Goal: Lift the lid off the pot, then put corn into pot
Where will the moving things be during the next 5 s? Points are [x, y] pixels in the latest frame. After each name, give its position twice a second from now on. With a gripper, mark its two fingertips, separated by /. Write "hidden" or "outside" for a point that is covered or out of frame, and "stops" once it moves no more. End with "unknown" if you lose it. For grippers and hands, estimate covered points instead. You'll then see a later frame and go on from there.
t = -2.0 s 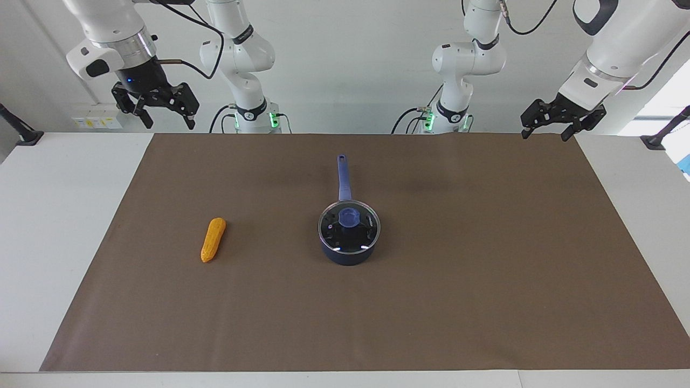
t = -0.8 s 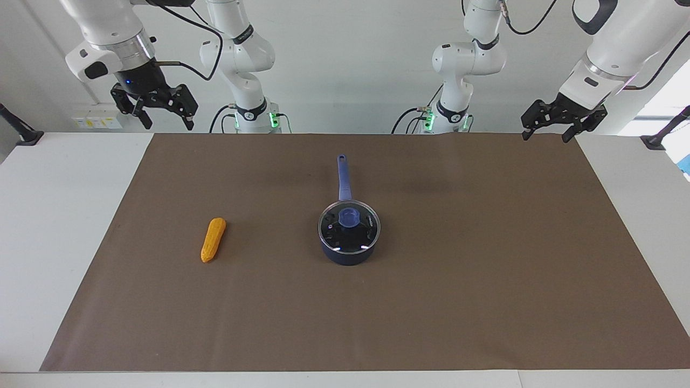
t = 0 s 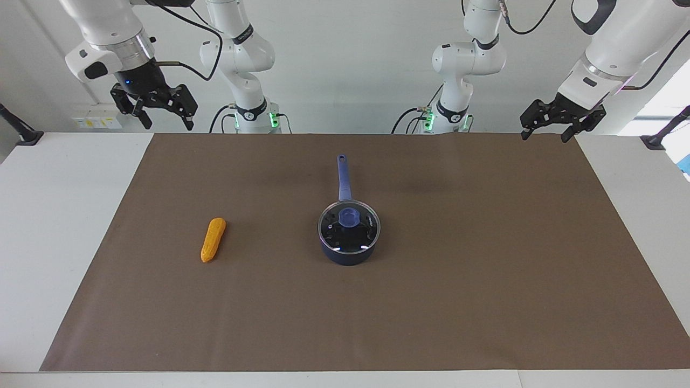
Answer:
robot's left gripper: [526, 137]/[563, 139] [504, 140]/[542, 145] [468, 149]/[506, 155] [437, 162]/[474, 168] [397, 183]/[432, 187] [367, 205]/[400, 205] [354, 212]/[388, 211] [343, 218]/[376, 215] [334, 222]/[366, 218] stops
robot's right gripper: [150, 126]/[189, 127] [151, 127]/[189, 128] [149, 140]/[186, 142] [154, 199]/[189, 202] [171, 238]/[203, 240] [198, 247]/[229, 247] [194, 245]/[224, 246] [195, 245]/[224, 245] [206, 246]/[218, 246] stops

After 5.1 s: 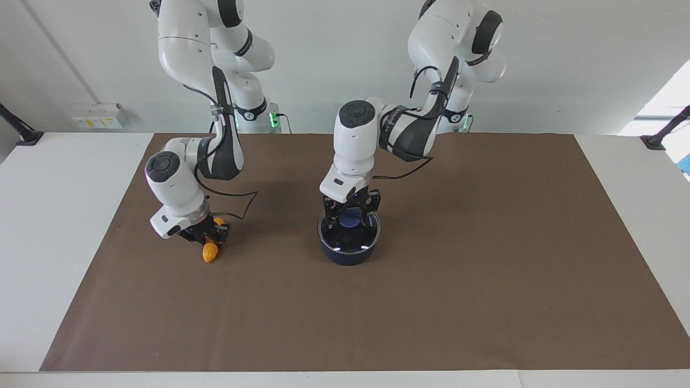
yellow corn cob: [213, 240] [213, 240] [213, 240] [202, 227] [212, 210] [272, 209] [321, 225] [342, 234] [347, 239] stops
glass lid with blue knob: [349, 225] [350, 225] [350, 224] [359, 212] [400, 211] [442, 213] [485, 217] [519, 211] [530, 209] [527, 212] [516, 214]
robot's left gripper: [337, 223]/[363, 220] [339, 223]/[360, 221] [339, 222]/[360, 219] [349, 207]/[371, 204] [391, 205]/[413, 201] [432, 208]/[456, 205] [475, 212]/[497, 210] [514, 207]/[536, 206] [529, 204]/[550, 204] [523, 208]/[542, 208] [514, 209]/[536, 209]
robot's right gripper: [206, 246]/[218, 246] [206, 246]/[218, 246] [206, 246]/[218, 246] [195, 233]/[208, 233] [209, 211]/[223, 211] [268, 209]/[281, 209] [313, 224]/[327, 225] [338, 233]/[351, 234] [339, 238]/[352, 239] stops

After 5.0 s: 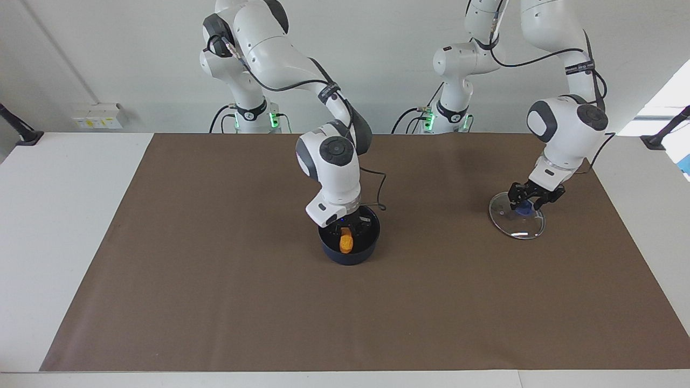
robot's left gripper: [514, 209]/[536, 209] [518, 207]/[547, 207] [521, 201]/[553, 203] [497, 201]/[531, 205] [507, 184]/[542, 188] [521, 162]/[558, 164] [526, 148]/[564, 150] [526, 147]/[563, 150] [529, 140]/[567, 142] stops
robot's right gripper: [340, 239]/[352, 240] [337, 238]/[358, 239] [320, 229]/[353, 231] [264, 196]/[300, 200] [211, 158]/[251, 160] [197, 137]/[236, 138] [177, 131]/[217, 132] [173, 114]/[213, 115] [183, 115]/[222, 116] [173, 116]/[212, 118] [160, 118]/[199, 121]

